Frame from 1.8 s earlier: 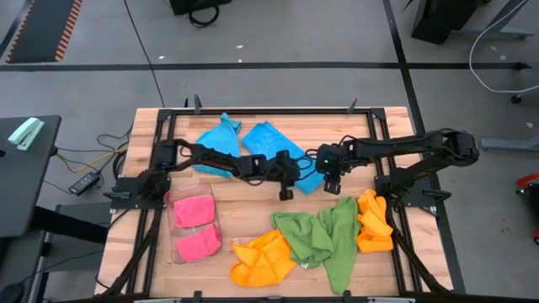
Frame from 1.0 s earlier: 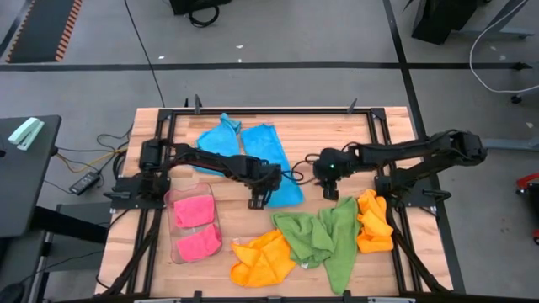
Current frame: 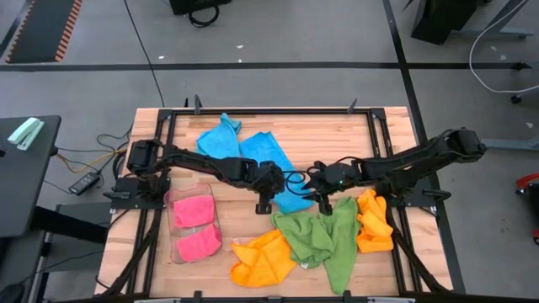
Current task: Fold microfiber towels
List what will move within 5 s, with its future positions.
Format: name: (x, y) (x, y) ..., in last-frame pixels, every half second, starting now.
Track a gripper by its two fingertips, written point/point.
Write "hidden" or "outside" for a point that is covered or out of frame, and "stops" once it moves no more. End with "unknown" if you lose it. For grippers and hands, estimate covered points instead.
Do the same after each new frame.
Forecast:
robot's left gripper: (278, 193)/(278, 194) (280, 193)/(280, 194) (282, 192)/(282, 193) (285, 186)/(285, 188) (277, 183)/(277, 184) (279, 181)/(279, 182) (278, 181)/(278, 182) (278, 181)/(278, 183) (278, 182)/(278, 182) (275, 183)/(275, 184) (277, 178)/(276, 187)
robot's right gripper: (302, 199)/(301, 190) (304, 200)/(304, 191) (307, 201)/(308, 192) (312, 199)/(313, 191) (314, 197)/(315, 189) (297, 201)/(297, 194) (304, 194)/(305, 187) (312, 199)/(313, 192) (313, 198)/(313, 197) (311, 197)/(311, 197) (308, 196)/(308, 196)

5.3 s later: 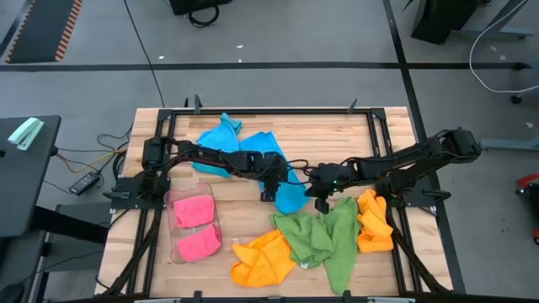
robot's left gripper: (282, 177)/(281, 186) (297, 185)/(294, 196) (298, 190)/(294, 199) (301, 188)/(297, 197) (298, 191)/(296, 197) (292, 194)/(292, 194) (270, 197)/(269, 198) (258, 199)/(258, 201) (259, 197)/(258, 199) (259, 198)/(259, 199) (266, 190)/(266, 191)

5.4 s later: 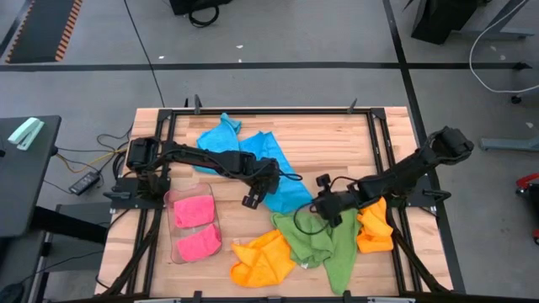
robot's left gripper: (269, 189)/(268, 191) (272, 193)/(272, 193) (273, 195)/(272, 196) (273, 194)/(272, 196) (272, 195)/(272, 196) (273, 195)/(272, 196) (276, 202)/(275, 203) (280, 202)/(279, 203) (281, 202)/(280, 203) (282, 197)/(281, 199) (288, 197)/(287, 198)
robot's right gripper: (313, 203)/(312, 201) (321, 206)/(320, 200) (306, 203)/(305, 193) (308, 205)/(307, 198) (307, 205)/(307, 204) (310, 207)/(310, 207) (321, 213)/(319, 208) (311, 209)/(310, 200) (293, 194)/(293, 184) (297, 220)/(294, 211) (304, 222)/(301, 215)

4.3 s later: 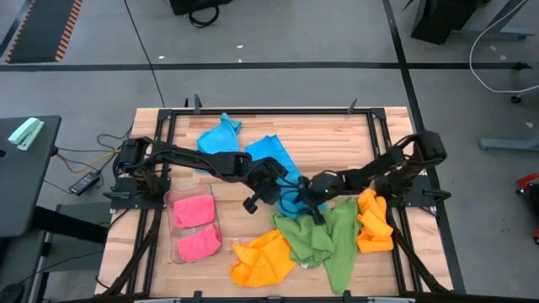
robot's left gripper: (281, 198)/(280, 199) (285, 197)/(284, 198) (293, 197)/(292, 198) (299, 200)/(298, 201) (303, 199)/(302, 200) (307, 195)/(303, 202) (303, 187)/(300, 195) (293, 169)/(291, 175) (285, 158)/(284, 163) (284, 166)/(283, 172) (283, 159)/(282, 164)
robot's right gripper: (294, 215)/(291, 206) (303, 223)/(300, 215) (309, 221)/(307, 213) (314, 215)/(312, 207) (314, 212)/(313, 204) (317, 211)/(316, 204) (321, 202)/(321, 194) (309, 197)/(309, 189) (300, 186)/(300, 179) (303, 177)/(303, 170) (301, 191)/(300, 184)

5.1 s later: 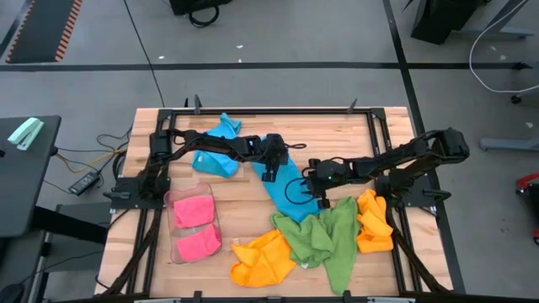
robot's left gripper: (283, 157)/(282, 163) (289, 161)/(288, 166) (291, 172)/(290, 177) (288, 194)/(286, 198) (291, 205)/(288, 211) (296, 209)/(292, 220) (295, 207)/(293, 219) (299, 210)/(297, 224) (303, 210)/(302, 224) stops
robot's right gripper: (302, 193)/(300, 185) (303, 186)/(302, 179) (305, 186)/(305, 178) (308, 194)/(306, 186) (311, 196)/(308, 187) (315, 191)/(312, 180) (317, 187)/(315, 175) (313, 186)/(313, 174) stops

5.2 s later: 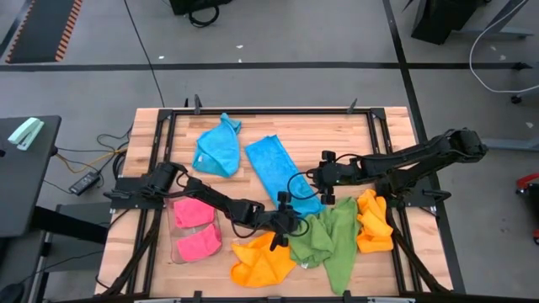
robot's left gripper: (301, 213)/(301, 219) (296, 214)/(296, 215) (291, 211)/(291, 212) (291, 210)/(291, 212) (290, 210)/(290, 212) (286, 216)/(286, 217) (271, 211)/(271, 218) (261, 207)/(261, 211) (264, 211)/(264, 213) (270, 205)/(269, 206) (271, 193)/(271, 197)
robot's right gripper: (311, 185)/(311, 173) (304, 206)/(302, 194) (300, 216)/(298, 203) (299, 220)/(297, 208) (297, 215)/(297, 209) (294, 217)/(293, 214) (293, 214)/(292, 212) (294, 218)/(294, 216) stops

